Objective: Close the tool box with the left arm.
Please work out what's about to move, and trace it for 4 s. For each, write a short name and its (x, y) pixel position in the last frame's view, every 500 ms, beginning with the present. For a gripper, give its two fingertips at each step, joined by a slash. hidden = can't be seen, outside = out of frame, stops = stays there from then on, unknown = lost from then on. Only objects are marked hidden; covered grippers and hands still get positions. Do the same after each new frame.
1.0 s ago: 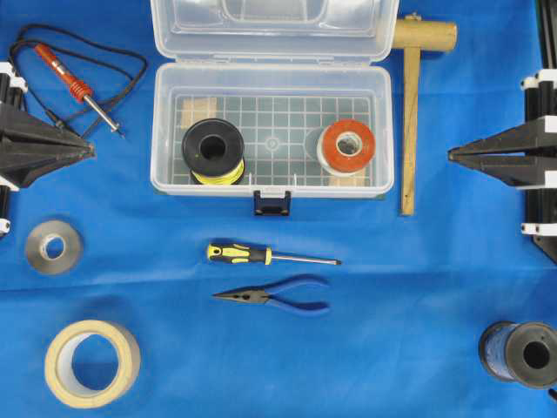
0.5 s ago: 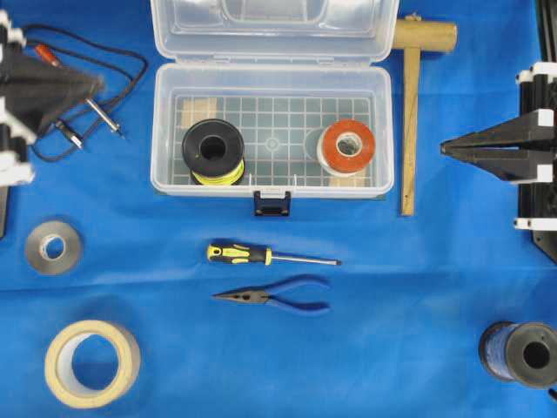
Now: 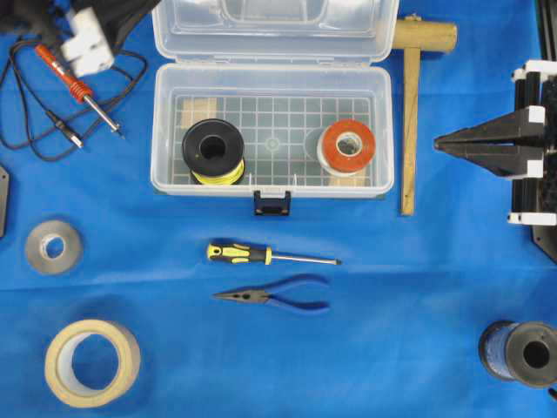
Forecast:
clear plastic tool box lid: (274, 21) (274, 21) (274, 21) (274, 20) (275, 27) (275, 79) (273, 111) stops
robot's left gripper: outside outside outside outside outside/(245, 28) (206, 108)/(216, 175) (177, 157)/(179, 229) (115, 141)/(100, 218) (89, 162)/(75, 231)
robot's right gripper: (478, 129)/(477, 117) (473, 133)/(473, 121) (468, 136)/(467, 125) (467, 138)/(466, 126) (467, 138)/(467, 126) (471, 136)/(471, 124) (475, 134)/(474, 122) (479, 132)/(479, 120) (480, 132)/(479, 120)

